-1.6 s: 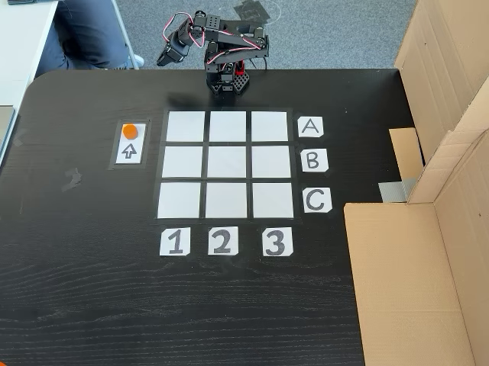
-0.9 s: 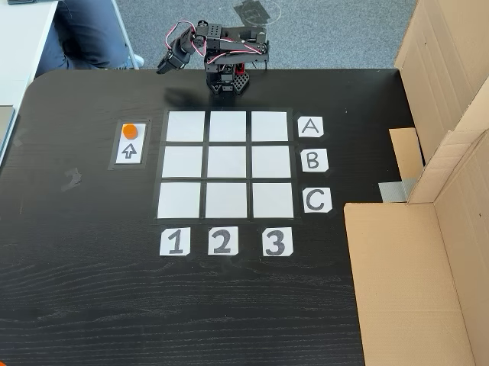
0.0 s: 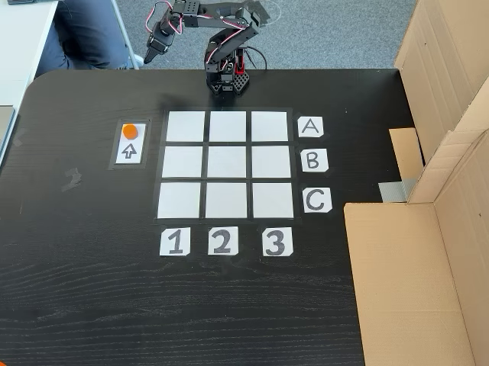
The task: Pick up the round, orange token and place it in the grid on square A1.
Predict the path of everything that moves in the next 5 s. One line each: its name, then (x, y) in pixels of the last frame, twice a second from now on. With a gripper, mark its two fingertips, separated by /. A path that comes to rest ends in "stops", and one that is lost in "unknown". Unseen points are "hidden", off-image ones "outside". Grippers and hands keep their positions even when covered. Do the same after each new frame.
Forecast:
gripper: (147, 57)/(145, 62) (141, 62)/(138, 70) (128, 74)/(125, 85) (113, 88)/(109, 104) (119, 107)/(117, 125) (124, 118)/(124, 136) (128, 123)/(129, 141) (133, 127)/(134, 145) (133, 127)/(134, 144) (132, 127)/(132, 142) (132, 128)/(133, 136)

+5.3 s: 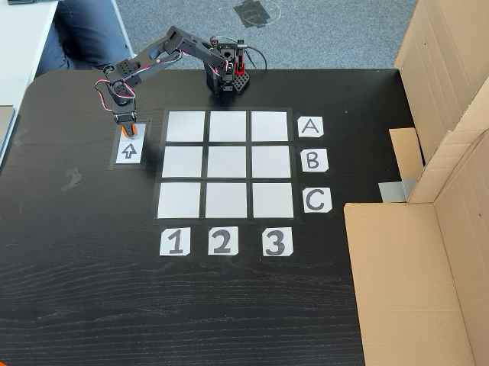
round orange token: (129, 130) (115, 115) (128, 92) (162, 97) (182, 102) (183, 109) (184, 116) (185, 120) stops
gripper: (132, 128)/(133, 136) (118, 114)/(118, 122) (131, 92)/(131, 99) (169, 95)/(171, 102) (186, 100)/(190, 107) (184, 107)/(188, 114) (185, 115)/(188, 122) (186, 118)/(190, 125) (185, 119)/(188, 126) (184, 118)/(193, 136) (169, 116)/(177, 134)

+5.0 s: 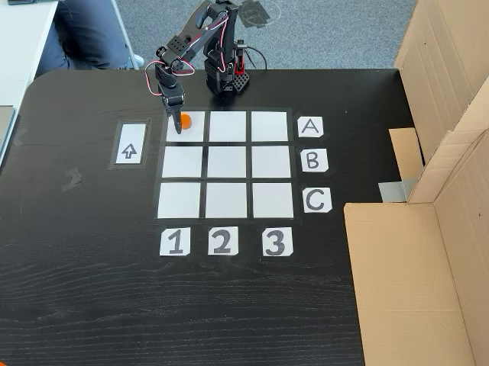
gripper: (169, 116)/(177, 134) (138, 88)/(140, 105) (134, 52)/(127, 67) (154, 52)/(144, 67) (162, 63)/(159, 71) (168, 70)/(168, 70) stops

